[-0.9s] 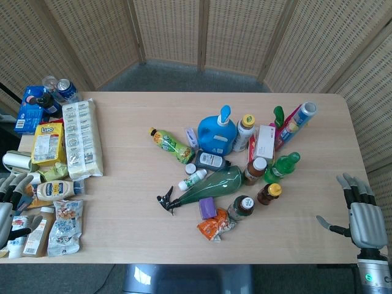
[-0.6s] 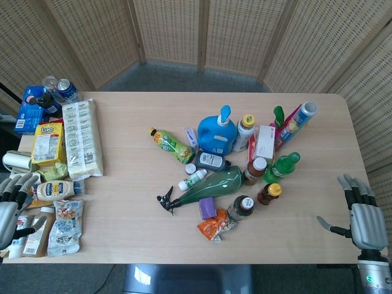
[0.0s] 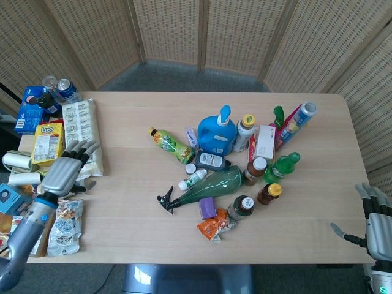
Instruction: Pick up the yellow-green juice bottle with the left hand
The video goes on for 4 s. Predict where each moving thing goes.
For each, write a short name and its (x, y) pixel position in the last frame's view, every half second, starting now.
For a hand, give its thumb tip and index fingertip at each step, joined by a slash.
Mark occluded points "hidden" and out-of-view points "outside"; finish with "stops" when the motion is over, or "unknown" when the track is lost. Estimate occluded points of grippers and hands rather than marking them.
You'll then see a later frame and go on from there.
yellow-green juice bottle: (173, 146) (173, 146) (173, 146) (172, 155) (171, 161) (172, 161) (171, 154) (154, 136) (133, 121)
left robot hand: (95, 182)/(99, 145) (139, 167)/(151, 134) (163, 161)/(175, 130) (161, 170)/(173, 140) (159, 175)/(171, 149) (160, 174)/(169, 151) (162, 167)/(169, 144) (149, 151)/(152, 126) (130, 138)/(132, 110)
right robot hand: (331, 224)/(356, 186) (352, 230)/(383, 194) (368, 236)/(391, 200) (364, 234)/(391, 198) (363, 233)/(391, 197) (365, 235)/(391, 199) (363, 235)/(391, 198) (352, 231)/(385, 195) (344, 229)/(375, 193)

